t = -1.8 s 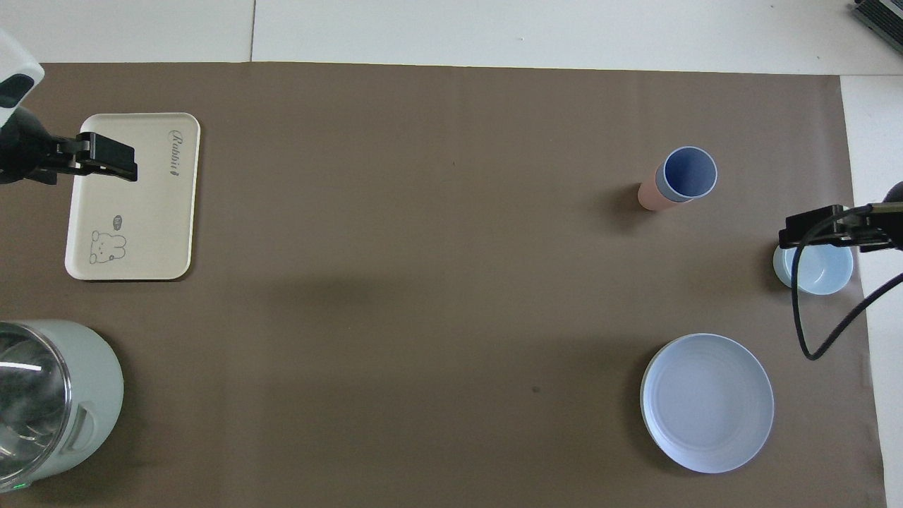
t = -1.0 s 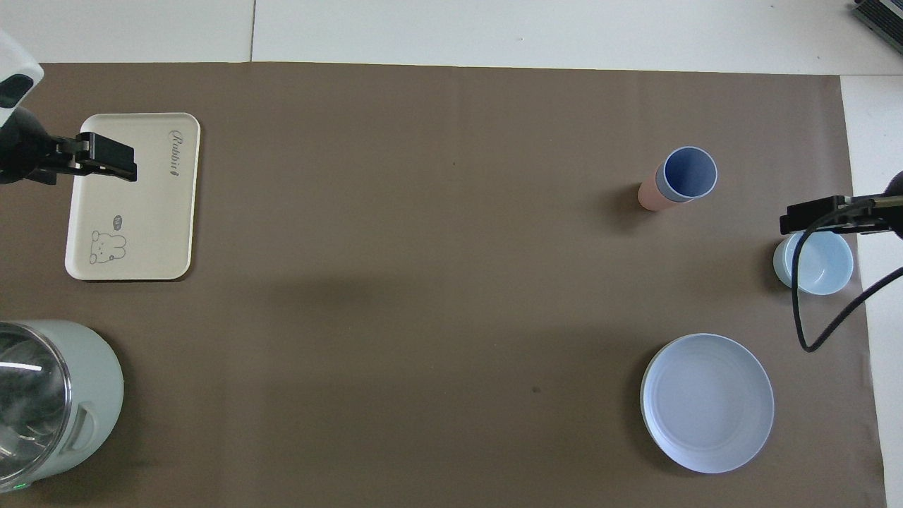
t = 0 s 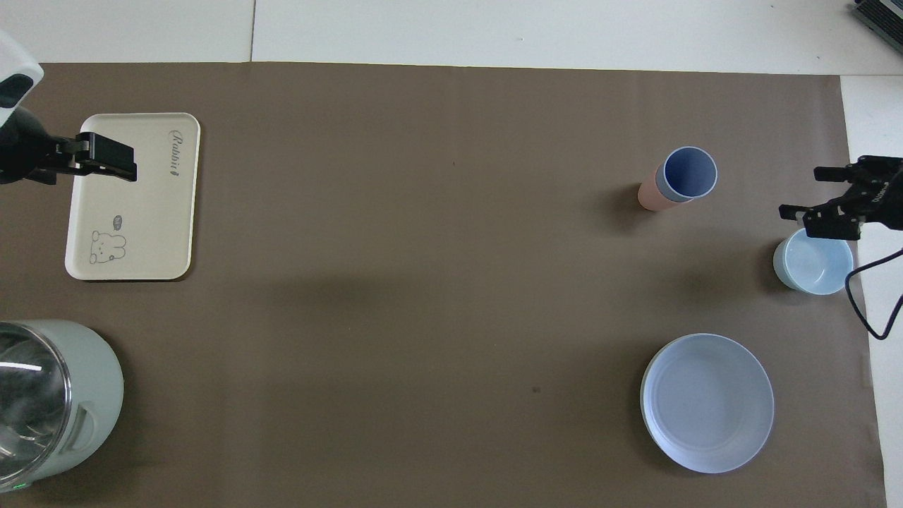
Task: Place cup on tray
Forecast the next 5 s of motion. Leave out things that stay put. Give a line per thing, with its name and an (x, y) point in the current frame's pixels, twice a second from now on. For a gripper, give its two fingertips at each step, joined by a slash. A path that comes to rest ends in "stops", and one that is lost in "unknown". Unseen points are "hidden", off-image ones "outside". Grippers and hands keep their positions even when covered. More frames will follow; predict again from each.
blue ribbed cup: (681, 176) (681, 176) (678, 172) (679, 170) (674, 174) (670, 177) (669, 175) (675, 158) (681, 129) (644, 120) (584, 139)
pink cup: (670, 185) (670, 185) (668, 183) (666, 182) (662, 184) (659, 185) (657, 184) (666, 171) (674, 150) (641, 149) (585, 169)
robot's left gripper: (128, 171)/(51, 175) (128, 171)/(51, 175) (128, 171)/(51, 175) (128, 171)/(51, 175) (128, 171)/(51, 175) (128, 172)/(51, 175) (128, 172)/(51, 175) (128, 167)/(51, 171) (180, 125)/(125, 146) (323, 68)/(289, 111) (431, 58)/(396, 101)
robot's right gripper: (815, 173)/(782, 209) (735, 172)/(714, 207) (706, 166)/(686, 203) (684, 159)/(665, 197) (677, 165)/(658, 203) (667, 166)/(649, 204) (656, 168)/(640, 202) (661, 154)/(642, 186) (678, 128)/(652, 158) (653, 128)/(616, 154) (601, 148)/(556, 172)

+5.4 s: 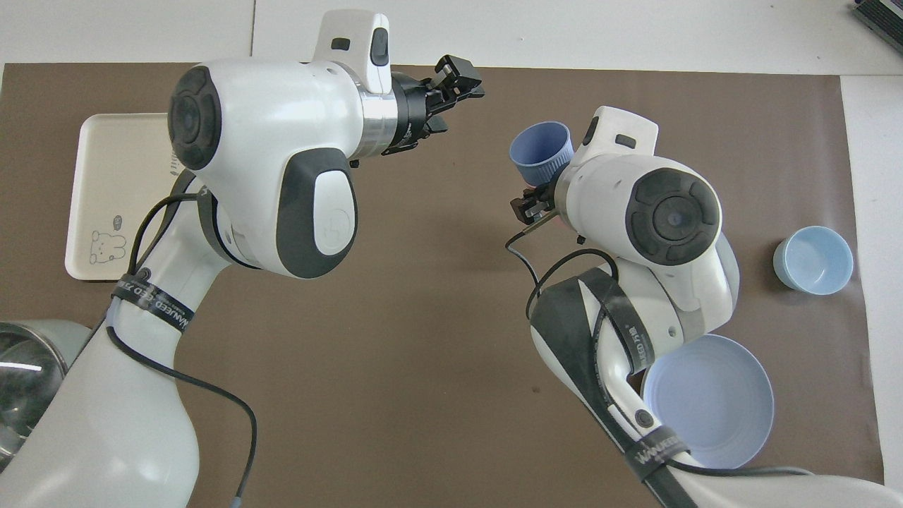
blue ribbed cup: (543, 158) (524, 171) (526, 168) (527, 163) (507, 150) (298, 93) (138, 129) (85, 164) (109, 172) stops
pink cup: (546, 186) (533, 195) (534, 193) (535, 190) (535, 189) (547, 181) (609, 147) (671, 133) (681, 145) (689, 160) (678, 167)
robot's left gripper: (476, 85)/(442, 119) (499, 135)/(466, 161) (519, 175)/(491, 193) (505, 169)/(501, 172) (479, 148)/(476, 150) (266, 88)/(263, 90) (99, 128)/(95, 130) (51, 162)/(47, 163) (81, 163)/(51, 168) (85, 147)/(30, 153) (134, 134)/(64, 141)
robot's right gripper: (578, 167)/(532, 192) (563, 181)/(517, 206) (564, 180)/(518, 205) (567, 177)/(521, 202) (565, 176)/(519, 201) (570, 172)/(524, 196) (624, 128)/(579, 153) (691, 118)/(656, 144) (673, 128)/(645, 154) (689, 142)/(667, 171) (678, 150)/(656, 181)

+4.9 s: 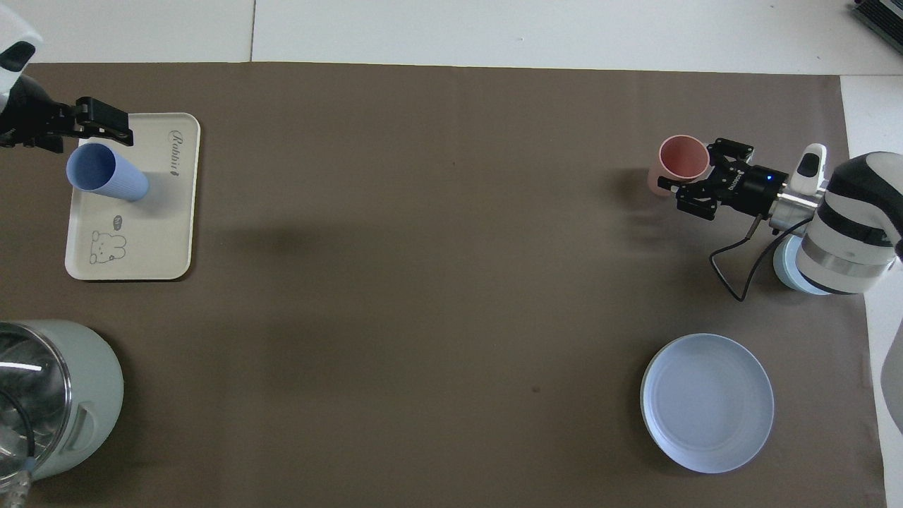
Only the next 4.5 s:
robot's left gripper: (126, 137)/(59, 144) (109, 178)/(32, 186) (99, 221)/(19, 229) (90, 220)/(8, 226) (93, 202)/(10, 208) (95, 202)/(13, 208) (108, 200)/(31, 209) stops
robot's right gripper: (679, 147)/(658, 178) (677, 154)/(655, 186) (697, 141)/(671, 176) (731, 132)/(699, 160) (726, 134)/(677, 156) (794, 187)/(728, 190) (897, 246)/(822, 240) (893, 245)/(817, 238) (894, 235)/(816, 231) (891, 236)/(813, 231)

